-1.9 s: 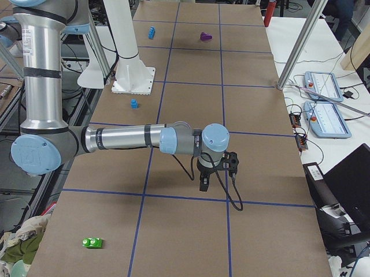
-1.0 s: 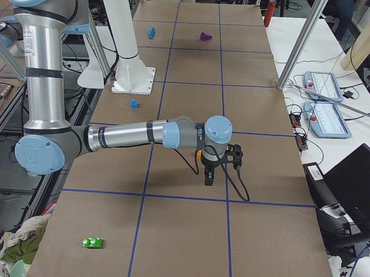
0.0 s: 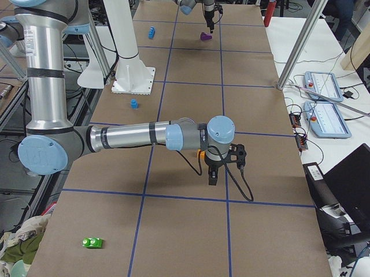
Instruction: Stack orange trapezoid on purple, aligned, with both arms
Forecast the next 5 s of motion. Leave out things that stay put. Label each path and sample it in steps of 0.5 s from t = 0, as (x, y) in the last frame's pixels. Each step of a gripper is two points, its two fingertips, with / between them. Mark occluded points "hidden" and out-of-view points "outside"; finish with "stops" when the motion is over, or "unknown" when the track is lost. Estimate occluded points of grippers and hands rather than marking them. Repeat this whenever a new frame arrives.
purple trapezoid block: (206, 37) (206, 36) (206, 35) (206, 36) (205, 47) (207, 58) (211, 68) (215, 78) (217, 83) stops
robot's left gripper: (208, 29)/(211, 34) (204, 34)/(206, 40) (203, 36)/(205, 40) (204, 36)/(205, 38) (204, 43)/(204, 46) (207, 61)/(205, 64) (215, 75)/(212, 78) (215, 81)/(213, 83) (217, 79)/(212, 84) (223, 70)/(216, 77) (223, 61)/(217, 68)
robot's right gripper: (212, 162)/(211, 181) (212, 161)/(212, 181) (211, 161)/(211, 180) (211, 160)/(211, 180) (212, 160)/(212, 180) (213, 159)/(213, 179) (214, 158)/(213, 178) (214, 157)/(213, 177) (214, 157)/(214, 176) (213, 152)/(214, 171) (209, 145)/(208, 162)

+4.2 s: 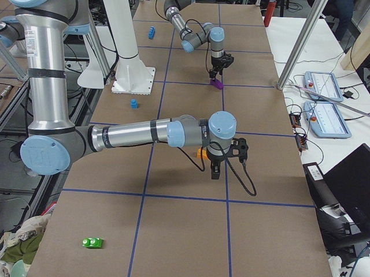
orange trapezoid block: (203, 155) (203, 155) (203, 155) (203, 155) (203, 155) (204, 153) (207, 147) (212, 132) (221, 100) (224, 81) (222, 73)
robot's left gripper: (219, 77)/(213, 82) (223, 66)/(217, 72) (224, 60)/(217, 66) (223, 57)/(217, 64) (223, 57)/(216, 63) (223, 57)/(216, 63) (223, 56)/(216, 62) (222, 45)/(216, 52) (221, 31)/(215, 38) (219, 19)/(213, 26) (218, 9)/(212, 15)
robot's right gripper: (214, 155)/(214, 175) (212, 150)/(212, 168) (206, 142)/(205, 158) (205, 144)/(204, 158) (204, 147)/(202, 161) (202, 147)/(201, 160) (202, 150)/(201, 156) (212, 131)/(211, 136) (222, 94)/(221, 98) (226, 75)/(223, 79) (223, 69)/(220, 72)

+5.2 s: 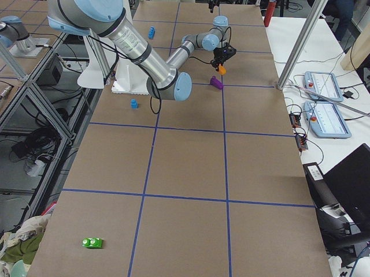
orange trapezoid block: (221, 69) (220, 72) (218, 73) stops
robot's right gripper: (221, 69)/(217, 71) (219, 71)/(216, 73) (218, 72)/(215, 74) (218, 74)/(215, 76) stops

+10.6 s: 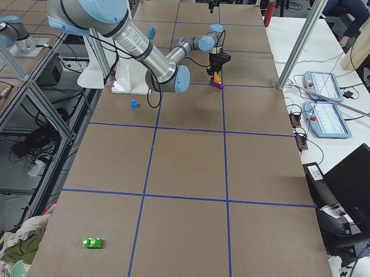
robot's left gripper: (216, 9)/(211, 14) (217, 9)/(211, 14) (217, 9)/(211, 14) (217, 7)/(212, 13) (218, 0)/(213, 6) outside outside outside outside stops
robot's right gripper: (215, 79)/(212, 80) (219, 75)/(212, 79) (223, 70)/(214, 76) (222, 79)/(215, 87) (223, 107)/(222, 118) (215, 146)/(220, 162) (207, 167)/(211, 186) (199, 178)/(201, 198) (199, 179)/(199, 199) (199, 179)/(199, 199) (201, 176)/(202, 197)

